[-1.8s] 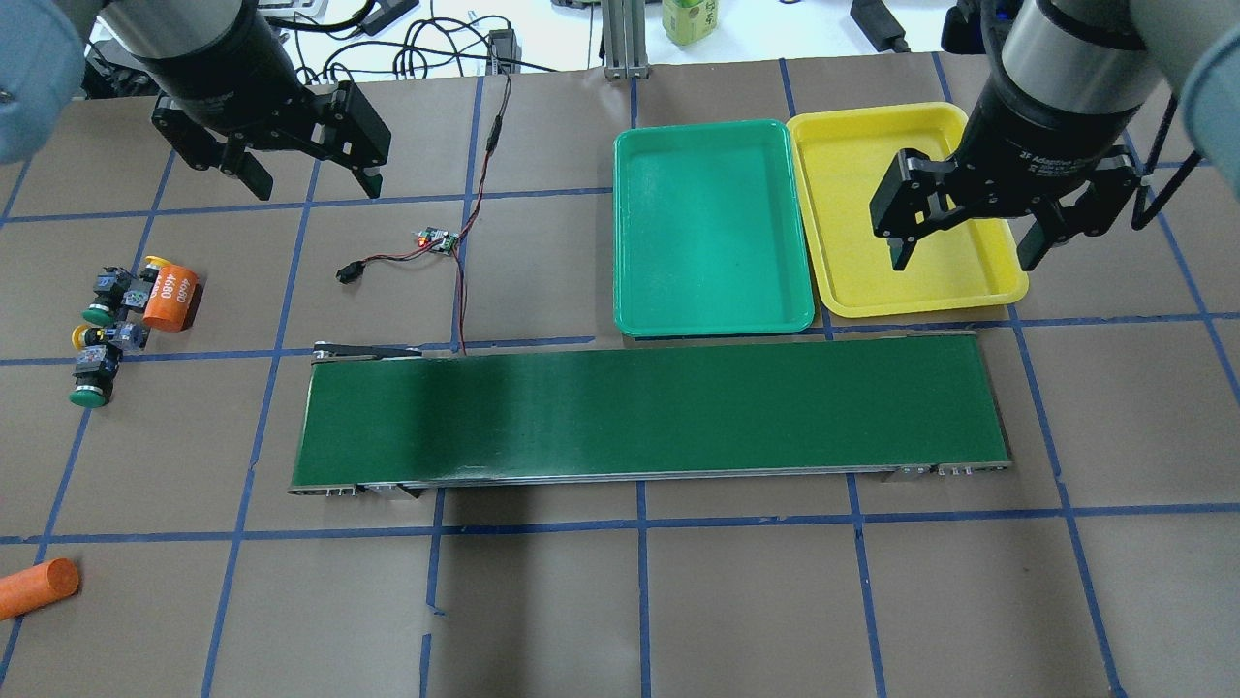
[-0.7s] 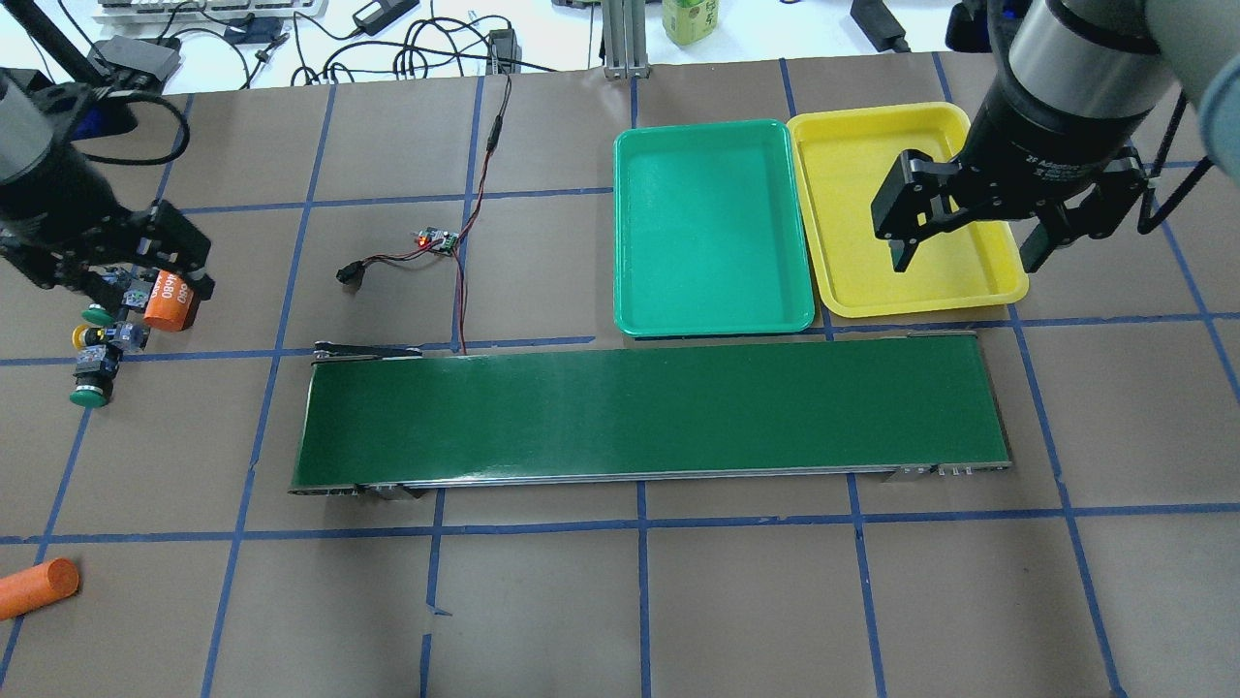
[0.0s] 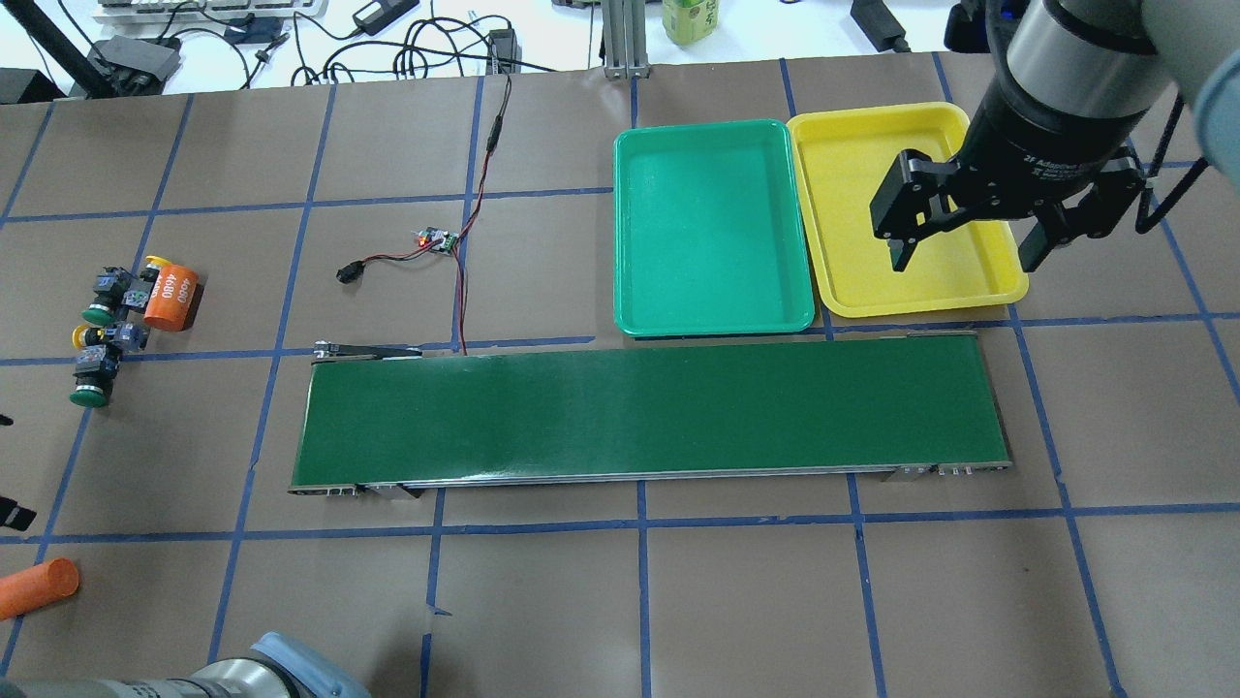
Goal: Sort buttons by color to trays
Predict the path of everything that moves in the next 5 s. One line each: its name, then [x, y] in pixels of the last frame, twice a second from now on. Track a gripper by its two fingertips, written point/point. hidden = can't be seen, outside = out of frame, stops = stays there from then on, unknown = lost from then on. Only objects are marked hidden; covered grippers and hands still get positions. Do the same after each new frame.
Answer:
plain orange cylinder: [35, 588] [35, 588] [35, 586] [33, 570] [47, 475] [121, 396] [329, 382] [401, 415] [415, 415] [429, 415] [443, 415]
robot's left gripper: outside/[31, 514] outside/[6, 605] [8, 565]/[36, 614] [37, 555]/[59, 591] [42, 488]/[56, 518] [209, 356]/[216, 391] [347, 371]/[355, 407] [393, 391]/[402, 431] [318, 341]/[348, 402] [171, 328]/[220, 357] [117, 274]/[174, 287]

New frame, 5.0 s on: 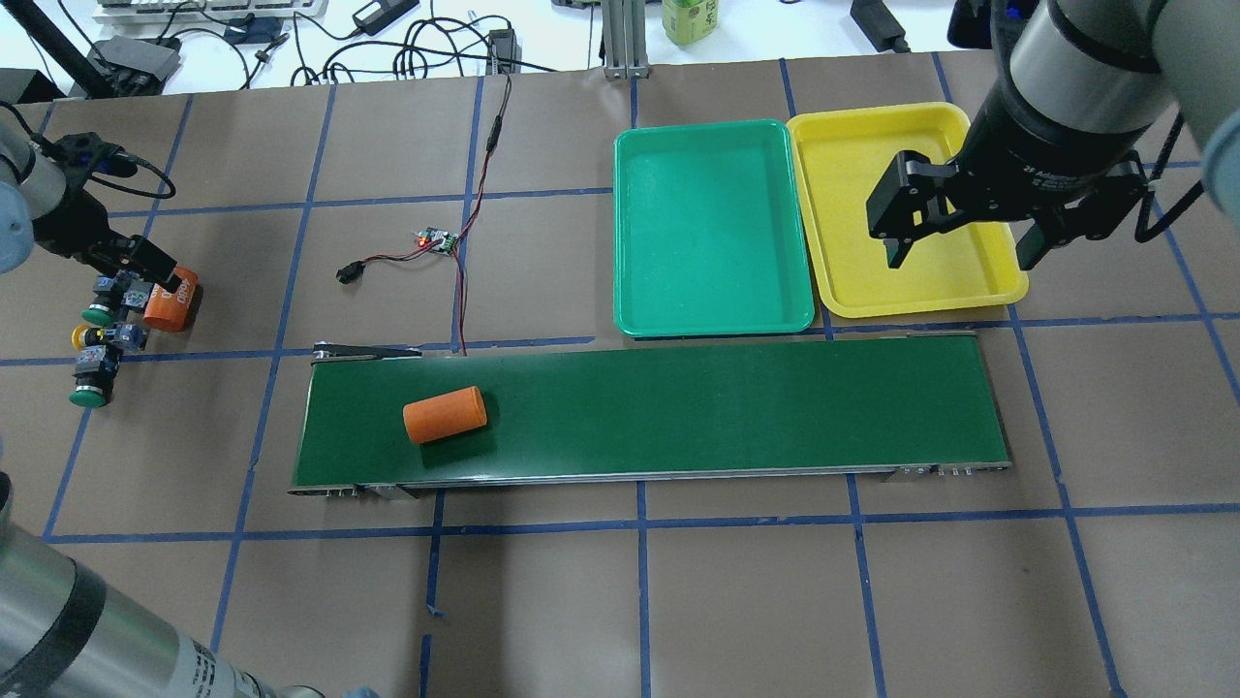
plain orange cylinder: [444, 415] [458, 413] [473, 410] [491, 409] [508, 409] [524, 408] [539, 407] [556, 407] [572, 406] [587, 405] [601, 405]
orange cylinder marked 4680: [170, 297] [176, 296] [181, 295] [195, 285] [263, 295] [352, 368] [391, 411] [403, 413] [418, 413] [433, 413] [445, 412]
robot's left gripper: [119, 274]/[176, 287] [149, 300]/[205, 304] [167, 308]/[204, 311] [177, 290]/[210, 293] [237, 296]/[270, 306] [348, 370]/[371, 397] [372, 406]/[385, 441] [365, 377]/[387, 441] [282, 344]/[318, 402] [163, 294]/[212, 326] [132, 266]/[184, 283]
robot's right gripper: [897, 256]/[1016, 259] [897, 268]/[1016, 270] [896, 273]/[1014, 276] [891, 296]/[1006, 299] [892, 291]/[1006, 294] [886, 258]/[1000, 262] [877, 254]/[990, 258] stops

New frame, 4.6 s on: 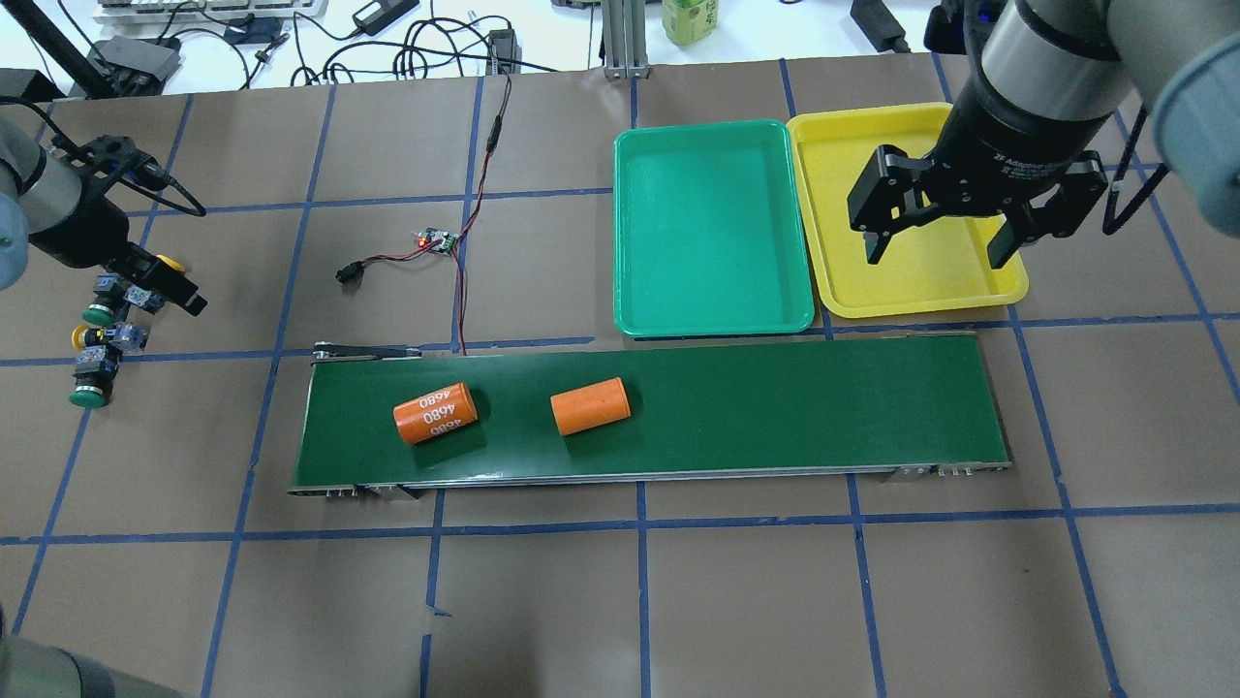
plain orange cylinder: [591, 405] [604, 405] [617, 405] [635, 404] [650, 403] [665, 403] [679, 402] [694, 401] [707, 401] [720, 399] [736, 399]
orange cylinder marked 4680: [436, 413] [448, 412] [460, 411] [478, 411] [493, 410] [508, 409] [522, 409] [537, 409] [550, 407] [563, 407] [579, 406]
yellow push button: [155, 283] [155, 283] [155, 283] [155, 284] [164, 284] [217, 308] [304, 356] [392, 403] [422, 413] [431, 413] [448, 413]
robot's left gripper: [149, 281]/[200, 307] [134, 266]/[185, 283] [141, 276]/[190, 291] [141, 277]/[191, 292] [155, 284]/[183, 293] [186, 282]/[207, 289] [269, 336]/[297, 338] [377, 403]/[408, 402] [354, 384]/[419, 377] [181, 303]/[252, 299] [94, 262]/[158, 261]
robot's right gripper: [876, 253]/[987, 258] [875, 252]/[986, 258] [874, 252]/[985, 257] [875, 252]/[986, 257] [876, 250]/[987, 255] [875, 258]/[985, 263] [872, 263]/[980, 269] [866, 269]/[974, 275] [859, 276]/[967, 283] [855, 285]/[961, 293] [860, 289]/[967, 297]

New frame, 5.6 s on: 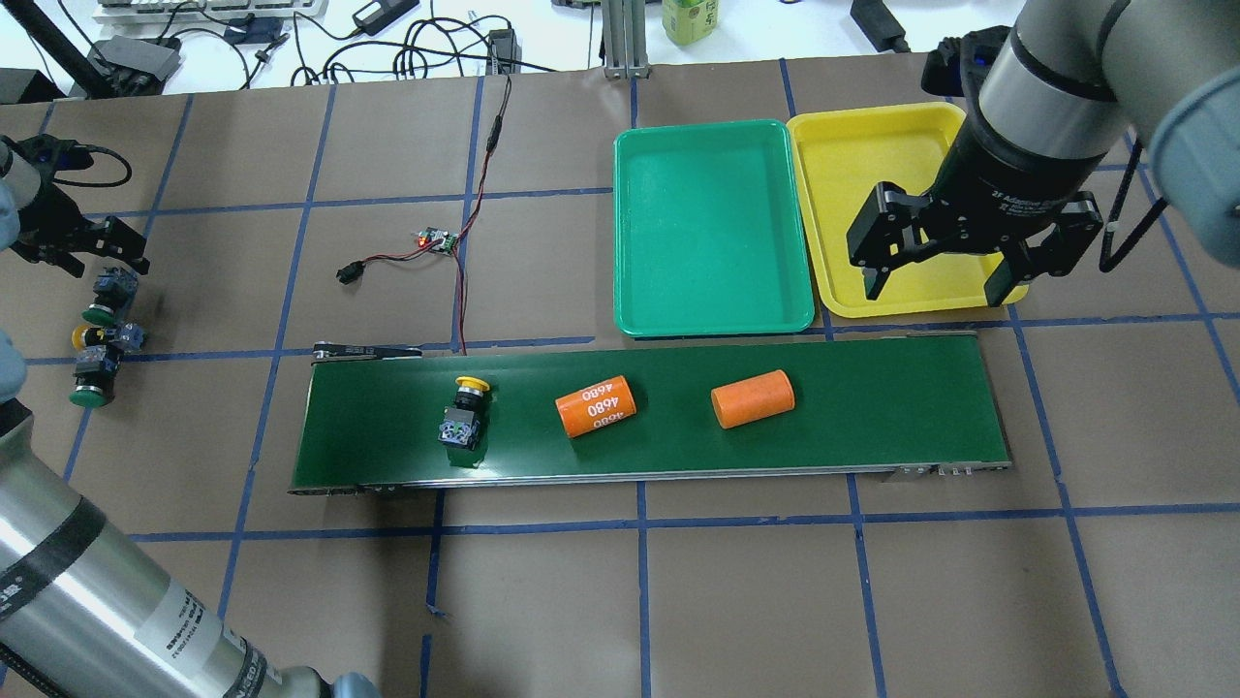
plain orange cylinder: [752, 399] [761, 397] [781, 397] [796, 396] [811, 395] [824, 395] [837, 394] [852, 394] [871, 392] [886, 392] [898, 390]
orange cylinder marked 4680: [595, 405] [604, 405] [625, 403] [640, 403] [654, 403] [667, 402] [680, 402] [695, 401] [714, 401] [729, 400] [740, 399]
yellow push button: [465, 413] [472, 413] [493, 411] [507, 411] [520, 411] [534, 410] [548, 409] [563, 408] [582, 407] [596, 406] [608, 405]
green push button: [108, 297] [107, 293] [101, 275] [231, 302] [329, 332] [370, 366] [411, 400] [437, 415] [456, 415] [470, 413] [482, 413]
robot's left gripper: [83, 271]/[143, 268] [95, 289]/[139, 287] [94, 270]/[117, 268] [205, 264]/[229, 261] [353, 343]/[379, 340] [410, 402]/[436, 400] [382, 386]/[443, 378] [275, 309]/[349, 297] [100, 289]/[161, 298] [86, 305]/[123, 340] [103, 316]/[123, 361]

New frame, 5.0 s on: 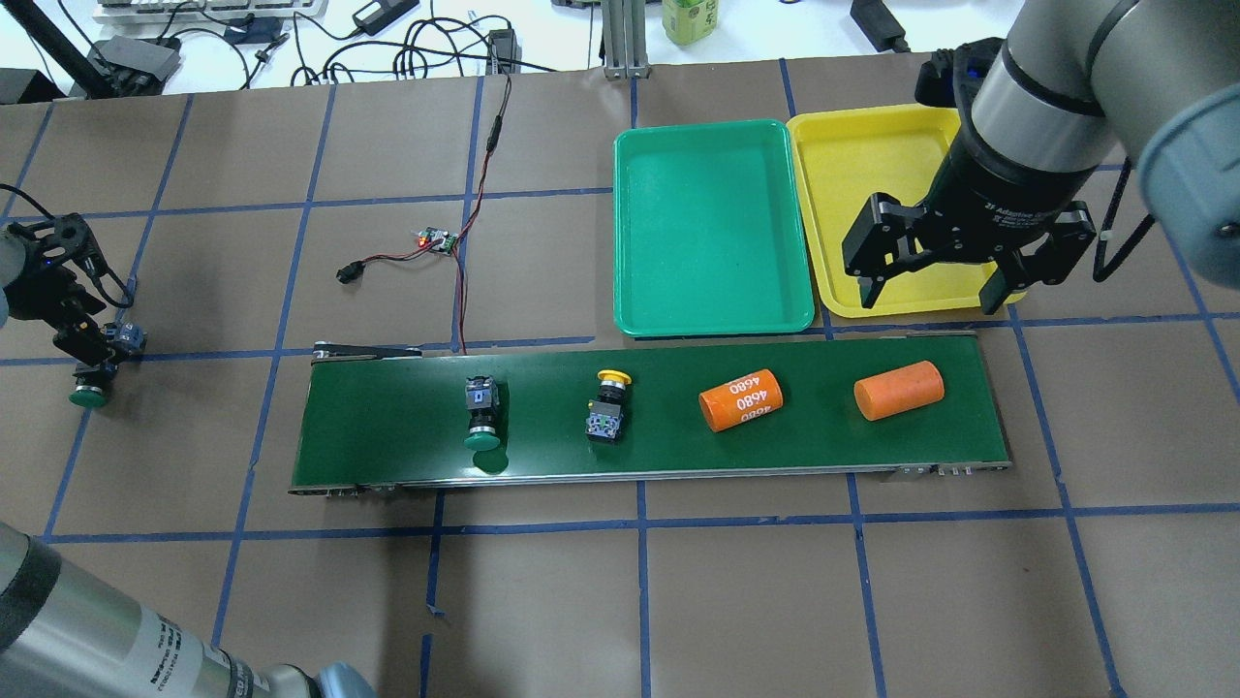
plain orange cylinder: [899, 390] [912, 390] [931, 389] [951, 387] [967, 387] [984, 386] [1014, 396] [1035, 373] [1042, 361] stops
orange cylinder marked 4680: [740, 399] [754, 399] [773, 398] [792, 397] [808, 396] [823, 396] [837, 396] [846, 396] [862, 395] [880, 394] [895, 393]
yellow push button: [608, 405] [621, 405] [639, 404] [658, 403] [674, 402] [689, 401] [703, 401] [712, 401] [728, 400] [747, 399] [757, 399]
green push button: [482, 413] [495, 413] [513, 412] [532, 411] [547, 411] [561, 411] [575, 409] [584, 409] [601, 409] [619, 409] [633, 407]
yellow push button: [108, 335] [106, 337] [132, 319] [205, 323] [308, 366] [411, 410] [428, 411] [437, 411] [453, 410] [471, 409] [484, 409]
robot's left gripper: [103, 316]/[123, 362] [105, 326]/[116, 352] [117, 310]/[130, 323] [239, 313]/[262, 317] [363, 376]/[390, 371] [401, 410]/[432, 401] [293, 337]/[368, 325] [93, 332]/[165, 315] [56, 363]/[125, 345] [83, 390]/[133, 376] [82, 371]/[112, 364]
robot's right gripper: [871, 298]/[981, 304] [872, 298]/[981, 304] [869, 303]/[978, 309] [865, 321]/[973, 328] [851, 322]/[953, 328] [828, 327]/[924, 334] [786, 322]/[877, 332] [747, 347]/[834, 355] [729, 372]/[810, 381] [726, 378]/[803, 390] [726, 388]/[798, 401]

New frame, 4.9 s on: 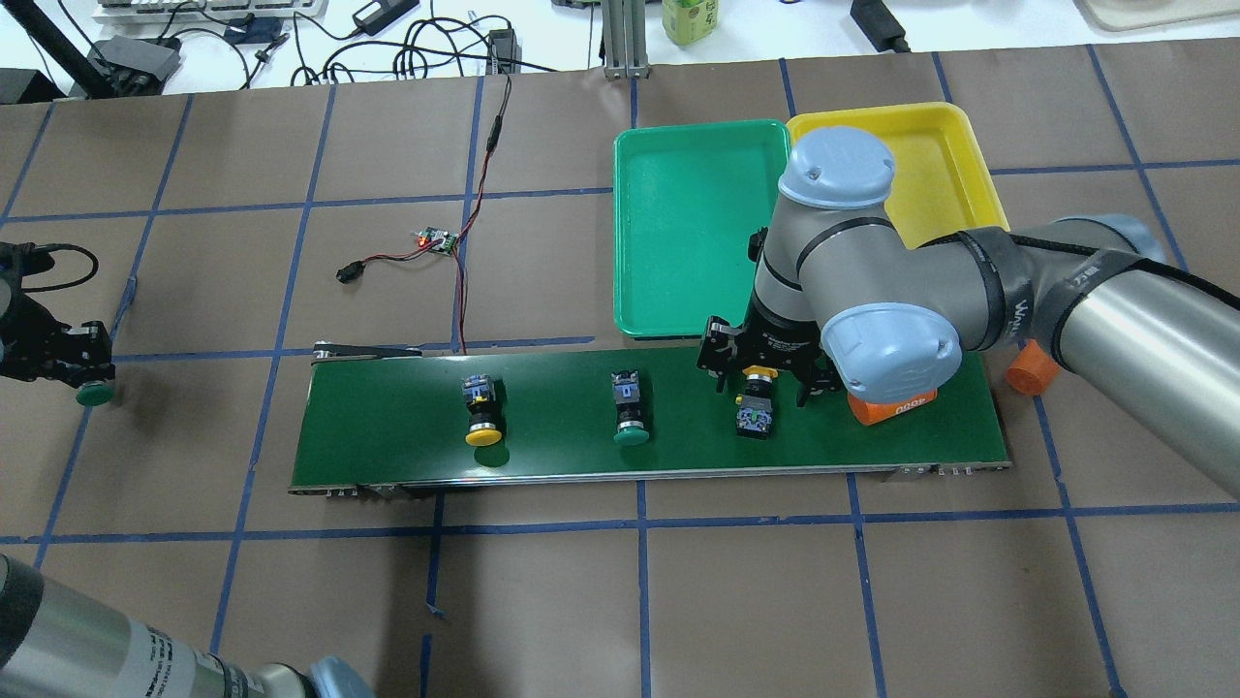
orange cylinder marked 4680: [891, 394] [909, 392] [920, 391] [931, 390] [950, 390] [966, 388] [977, 388] [1000, 386] [1019, 384] stops
yellow push button: [756, 399] [764, 398] [793, 349] [825, 295] [912, 236] [934, 229] [911, 252] [911, 252] hidden hidden [911, 252]
green push button: [630, 407] [644, 407] [655, 407] [666, 407] [684, 406] [699, 405] [709, 405] [725, 403] [741, 403] [752, 403] [768, 403]
yellow push button: [480, 409] [496, 409] [507, 409] [517, 409] [535, 407] [550, 407] [560, 407] [576, 405] [591, 405] [601, 405] [616, 404]
green push button: [89, 376] [205, 350] [287, 377] [364, 410] [397, 421] [416, 423] [424, 422] [440, 421] [455, 421] [465, 421] [481, 419]
robot's left gripper: [81, 377]/[110, 370] [187, 343]/[216, 341] [326, 383]/[356, 386] [372, 418]/[402, 419] [352, 374]/[424, 372] [304, 279]/[392, 279] [257, 227]/[356, 227] [245, 220]/[345, 218] stops
robot's right gripper: [726, 386]/[798, 400] [738, 396]/[790, 406] [764, 372]/[798, 379] [838, 250]/[873, 257] [904, 225]/[937, 228] [916, 233]/[948, 232] [908, 220]/[981, 217] [871, 242]/[957, 233] [765, 329]/[847, 326] [733, 387]/[812, 385] [737, 401]/[807, 399]

